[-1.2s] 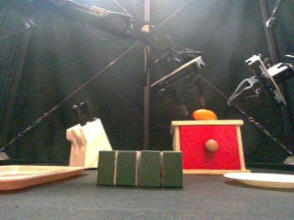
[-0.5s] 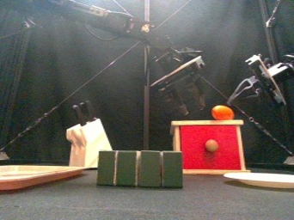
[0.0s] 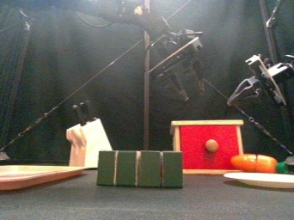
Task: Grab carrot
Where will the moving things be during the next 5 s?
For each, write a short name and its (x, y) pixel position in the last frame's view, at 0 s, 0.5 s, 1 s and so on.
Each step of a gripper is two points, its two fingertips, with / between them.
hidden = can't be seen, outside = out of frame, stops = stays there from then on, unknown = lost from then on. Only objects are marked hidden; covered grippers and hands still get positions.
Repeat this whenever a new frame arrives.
orange toy carrot: (259, 164) (264, 165) (269, 166) stops
left gripper: (187, 100)/(202, 94) (174, 98)/(188, 91) (162, 96)/(175, 89) (145, 99)/(154, 91) (127, 104)/(132, 96) (115, 105)/(116, 95) (112, 99)/(111, 87) (110, 96)/(108, 82) (110, 97)/(107, 84) stops
right gripper: (228, 103)/(231, 105) (228, 104)/(231, 105) (228, 104)/(231, 106) (224, 87)/(226, 89) (217, 65)/(219, 67) (208, 54)/(210, 56) (194, 61)/(196, 64) (190, 68)/(192, 69) (206, 71)/(209, 72) (231, 80)/(234, 81) (264, 102)/(269, 103)

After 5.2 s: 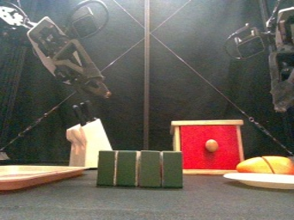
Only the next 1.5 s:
left gripper: (108, 96)/(104, 83) (107, 98)/(102, 85) (106, 100)/(100, 86) (105, 101)/(100, 87)
right gripper: (278, 111)/(283, 112) (272, 139)/(277, 140) (268, 161)/(272, 160) (268, 168)/(271, 165)

